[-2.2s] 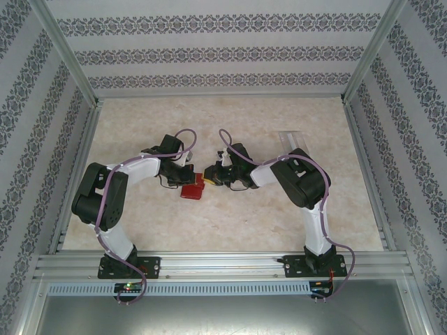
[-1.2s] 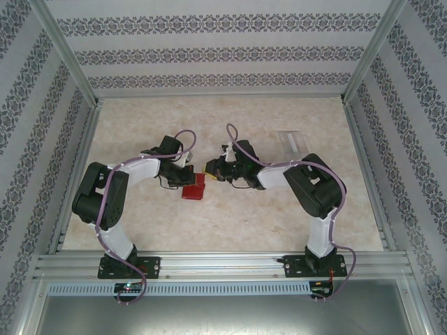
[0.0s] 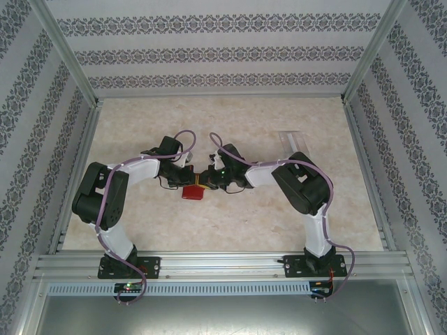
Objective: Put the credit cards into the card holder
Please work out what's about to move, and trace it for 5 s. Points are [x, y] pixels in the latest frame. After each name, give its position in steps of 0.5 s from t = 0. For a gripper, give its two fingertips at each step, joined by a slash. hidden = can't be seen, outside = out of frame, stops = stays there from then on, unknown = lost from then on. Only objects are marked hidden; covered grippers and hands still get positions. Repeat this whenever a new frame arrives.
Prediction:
robot's left gripper: [195, 183]/[195, 183] [195, 183]/[195, 183] [196, 183]/[197, 183] [197, 183]/[197, 183] [197, 183]/[197, 183] [197, 183]/[197, 183] [197, 183]/[197, 183] [196, 183]/[197, 183] [189, 176]/[196, 174] [180, 191]/[189, 188] [188, 191]/[190, 190]
robot's right gripper: [198, 184]/[198, 184] [199, 184]/[200, 184] [201, 183]/[201, 183] [201, 183]/[202, 184] [201, 184]/[202, 184] [201, 183]/[201, 183] [200, 184]/[200, 184] [201, 184]/[201, 184] [202, 181]/[204, 181] [220, 164]/[224, 166] [214, 176]/[218, 177]

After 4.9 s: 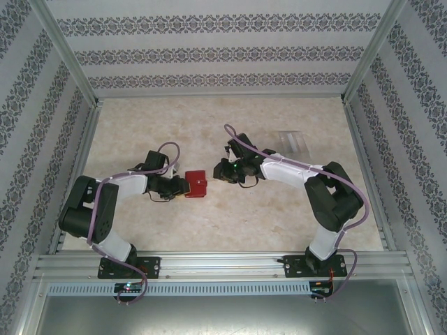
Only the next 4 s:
red card holder: [196, 184] [195, 174] [169, 163] stops
robot's left gripper: [185, 193]/[190, 191] [187, 182]/[187, 182] [163, 171]/[167, 169] [128, 157]/[150, 147] [135, 174]/[159, 177] [138, 160]/[161, 163] [134, 156]/[158, 157] stops
robot's right gripper: [215, 176]/[219, 178] [216, 174]/[220, 175] [244, 159]/[253, 158] [279, 159]/[308, 157] [303, 179]/[330, 184] [294, 163]/[318, 165] [293, 158]/[317, 159] [294, 150]/[319, 153] [291, 152]/[316, 153]

